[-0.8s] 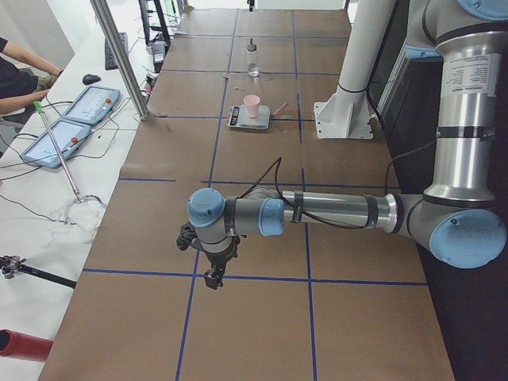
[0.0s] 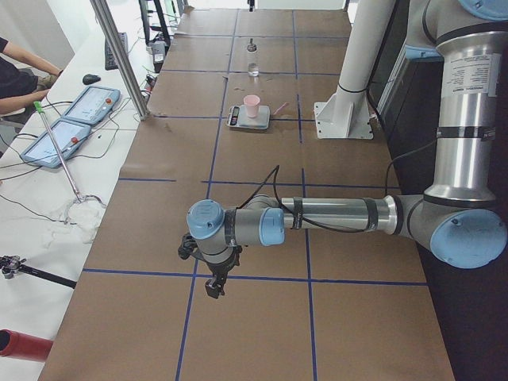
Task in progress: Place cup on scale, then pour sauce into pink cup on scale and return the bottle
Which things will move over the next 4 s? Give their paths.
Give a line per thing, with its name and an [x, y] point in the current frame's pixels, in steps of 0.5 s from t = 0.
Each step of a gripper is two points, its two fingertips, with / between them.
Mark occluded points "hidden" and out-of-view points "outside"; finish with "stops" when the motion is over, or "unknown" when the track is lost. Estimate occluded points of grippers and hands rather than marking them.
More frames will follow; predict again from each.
robot's left gripper: [222, 292]/[236, 266] [218, 294]/[232, 266] [216, 293]/[231, 266] [217, 290]/[227, 261] [211, 287]/[219, 258] [208, 286]/[217, 257] stops

